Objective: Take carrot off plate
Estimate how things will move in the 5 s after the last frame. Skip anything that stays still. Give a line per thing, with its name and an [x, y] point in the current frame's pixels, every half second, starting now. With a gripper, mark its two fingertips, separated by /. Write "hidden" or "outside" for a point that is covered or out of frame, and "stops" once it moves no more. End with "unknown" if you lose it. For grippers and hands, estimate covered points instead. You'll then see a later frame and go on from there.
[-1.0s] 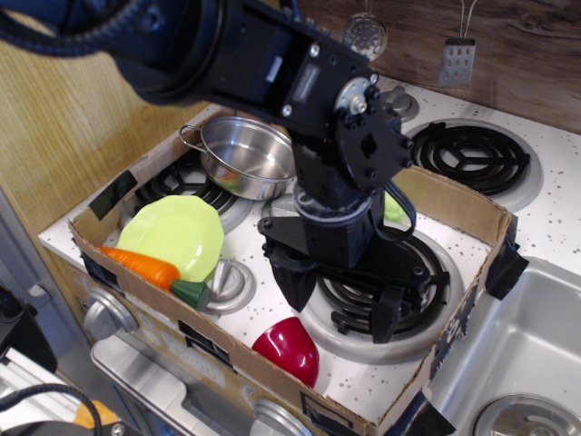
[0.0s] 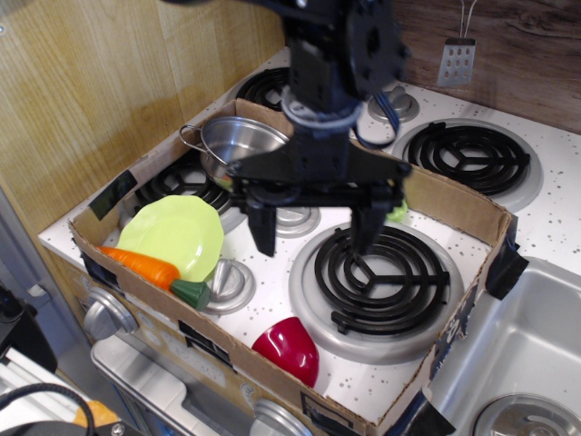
orange toy carrot with green stem: [156, 274] [156, 274] [156, 274] [156, 274] [156, 274] [158, 274] [169, 270] [168, 265] [158, 255] [205, 216] [363, 232]
black robot gripper: [266, 254]/[361, 253] [214, 233]/[291, 203] [170, 236]/[233, 195] [153, 247]/[217, 211] [143, 255]/[204, 216] [133, 263]/[195, 226] [141, 278]/[200, 241] [149, 288]/[200, 248] [133, 271]/[172, 243] [184, 233]/[220, 204] [345, 250]/[379, 221]

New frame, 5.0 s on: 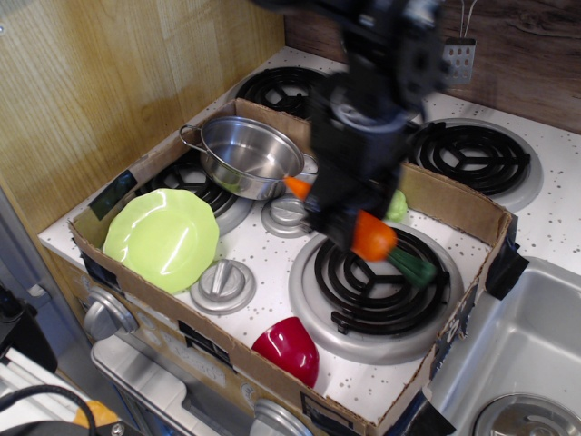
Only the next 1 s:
orange toy carrot with green stem: [363, 232] [384, 267] [385, 275]
black robot gripper: [345, 250]/[379, 221] [362, 285]/[397, 255] [342, 303]/[405, 260]

